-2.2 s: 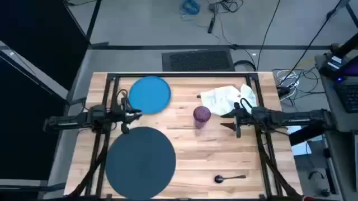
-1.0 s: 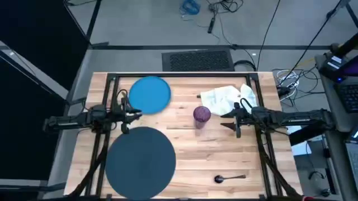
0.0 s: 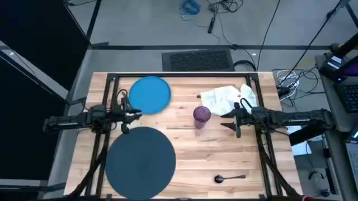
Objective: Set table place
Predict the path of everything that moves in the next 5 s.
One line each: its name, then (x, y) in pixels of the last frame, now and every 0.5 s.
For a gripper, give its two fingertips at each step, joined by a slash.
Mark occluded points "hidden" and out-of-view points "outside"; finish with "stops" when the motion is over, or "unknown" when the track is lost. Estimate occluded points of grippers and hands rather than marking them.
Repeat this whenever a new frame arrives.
left gripper: (142, 111)/(142, 115) (142, 111)/(142, 115) (142, 111)/(142, 115) (136, 100)/(137, 104) (117, 88)/(119, 90) (124, 85)/(126, 89) (127, 88)/(129, 92) (130, 90)/(132, 94) stops
right gripper: (220, 116)/(220, 124) (220, 116)/(220, 124) (220, 116)/(220, 124) (223, 108)/(223, 116) (238, 91)/(237, 99) (210, 89)/(210, 99) (181, 113)/(182, 123) (157, 133)/(160, 142) (157, 140)/(159, 148) (163, 144)/(165, 151) (168, 150)/(169, 155)

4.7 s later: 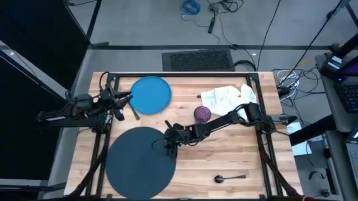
dark round placemat: (140, 162) (140, 163) (146, 162) (158, 160) (170, 157) (175, 156) stops
left gripper: (131, 92)/(133, 95) (131, 92)/(133, 95) (131, 92)/(133, 95) (131, 92)/(133, 96) (131, 92)/(133, 96) (132, 94)/(134, 98) (141, 100)/(143, 104) (147, 112)/(148, 116) (148, 125)/(148, 129) (149, 135)/(148, 139) (149, 139)/(148, 143)
right gripper: (165, 146)/(167, 154) (169, 152)/(171, 156) (175, 154)/(176, 155) (184, 157)/(185, 159) (193, 161)/(194, 162) (193, 158)/(196, 163) (185, 146)/(189, 153) (179, 125)/(181, 132) (175, 100)/(174, 106) (171, 84)/(169, 91) (168, 84)/(167, 91)

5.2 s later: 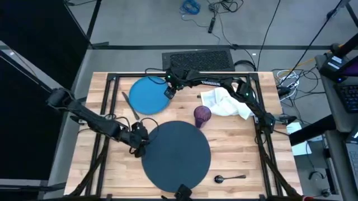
blue plate: (149, 95) (149, 95) (149, 95) (149, 97) (149, 99) (148, 102) (153, 110) (158, 118) (163, 130) (169, 145) (174, 159)
right gripper: (167, 84)/(167, 91) (164, 89)/(165, 95) (166, 94)/(166, 99) (166, 97)/(166, 101) (166, 100)/(166, 102) (166, 102)/(166, 104) (168, 102)/(168, 104) (171, 102)/(171, 104) (172, 111)/(172, 112) (173, 123)/(173, 125) (177, 135)/(177, 137)

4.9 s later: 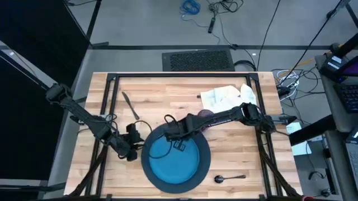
blue plate: (174, 158) (175, 161) (177, 165) stops
left gripper: (145, 141)/(143, 147) (145, 141)/(143, 148) (144, 142)/(143, 148) (145, 141)/(143, 148) (146, 140)/(144, 147) (147, 126)/(146, 132) (148, 103)/(149, 109) (147, 84)/(149, 89) (141, 81)/(143, 85) (149, 88)/(151, 92) (160, 93)/(161, 97)
right gripper: (177, 135)/(177, 136) (178, 137)/(178, 139) (179, 140)/(179, 141) (179, 141)/(179, 143) (177, 139)/(178, 143) (185, 129)/(186, 135) (200, 115)/(200, 120) (213, 98)/(212, 103) (216, 78)/(216, 81) (227, 82)/(228, 87) (237, 89)/(239, 94)

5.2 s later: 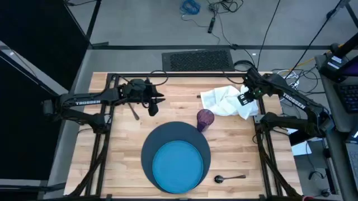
white napkin: (230, 101) (230, 101) (230, 101) (230, 101) (230, 101) (229, 101) (225, 99) (219, 98) (212, 97) (208, 98) (208, 102)
left gripper: (164, 95)/(166, 99) (165, 98)/(166, 102) (165, 101)/(166, 105) (165, 103)/(166, 107) (165, 103)/(166, 107) (166, 102)/(167, 106) (169, 100)/(170, 104) (172, 98)/(173, 102) (175, 95)/(176, 100) (177, 93)/(178, 98) (179, 91)/(180, 98)
right gripper: (242, 93)/(244, 97) (245, 92)/(247, 96) (245, 92)/(248, 96) (246, 92)/(248, 95) (246, 93)/(247, 95) (240, 91)/(241, 92) (227, 86)/(228, 87) (211, 83)/(212, 84) (196, 79)/(196, 81) (189, 81)/(190, 82) (195, 88)/(195, 89)

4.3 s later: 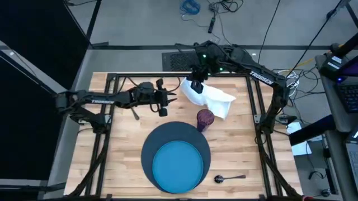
white napkin: (208, 97) (208, 100) (208, 104) (208, 105) (209, 105) (209, 106) (208, 109) (207, 108) (205, 105) (186, 88) (167, 73)
left gripper: (177, 94)/(177, 99) (178, 92)/(179, 98) (180, 89)/(181, 97) (181, 89)/(181, 97) (181, 89)/(182, 97) (182, 88)/(183, 97) (183, 94)/(183, 102) (181, 93)/(181, 99) (177, 88)/(177, 91) (158, 70)/(158, 72) (139, 55)/(140, 57)
right gripper: (187, 78)/(187, 79) (192, 85)/(193, 86) (198, 92)/(199, 93) (200, 94)/(200, 96) (201, 97)/(202, 99) (203, 100)/(204, 102) (203, 102)/(204, 103) (206, 96)/(207, 98) (210, 87)/(211, 89) (205, 66)/(205, 67) (196, 49)/(196, 51)

